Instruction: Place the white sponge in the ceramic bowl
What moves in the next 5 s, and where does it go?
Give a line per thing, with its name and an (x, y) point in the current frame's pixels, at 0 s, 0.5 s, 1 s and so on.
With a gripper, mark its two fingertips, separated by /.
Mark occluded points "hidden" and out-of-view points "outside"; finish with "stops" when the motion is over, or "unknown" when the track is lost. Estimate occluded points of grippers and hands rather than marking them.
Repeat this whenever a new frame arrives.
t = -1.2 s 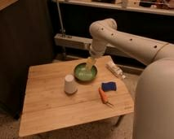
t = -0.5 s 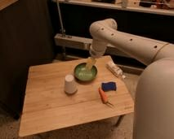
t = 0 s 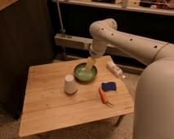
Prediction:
blue sponge: (109, 87) (109, 87) (109, 87) (109, 87) (109, 87) (109, 87) (109, 87) (109, 87) (109, 87) (109, 86) (107, 77)
robot's right gripper: (88, 68)/(98, 57) (88, 68)/(98, 57) (90, 70)/(100, 59) (100, 85)/(109, 74) (100, 85)/(109, 74) (106, 89)/(108, 75) (107, 91)/(109, 77) (106, 94)/(106, 79) (106, 92)/(106, 78) (105, 88)/(105, 82) (104, 76)/(104, 75)

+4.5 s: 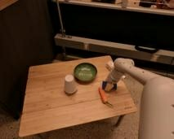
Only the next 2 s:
blue sponge: (109, 86) (107, 77) (102, 68) (89, 68) (83, 71)
robot's right gripper: (105, 88)/(105, 82) (104, 76)/(104, 75) (96, 65)/(96, 65) (83, 66)/(83, 64) (78, 75)/(78, 66)

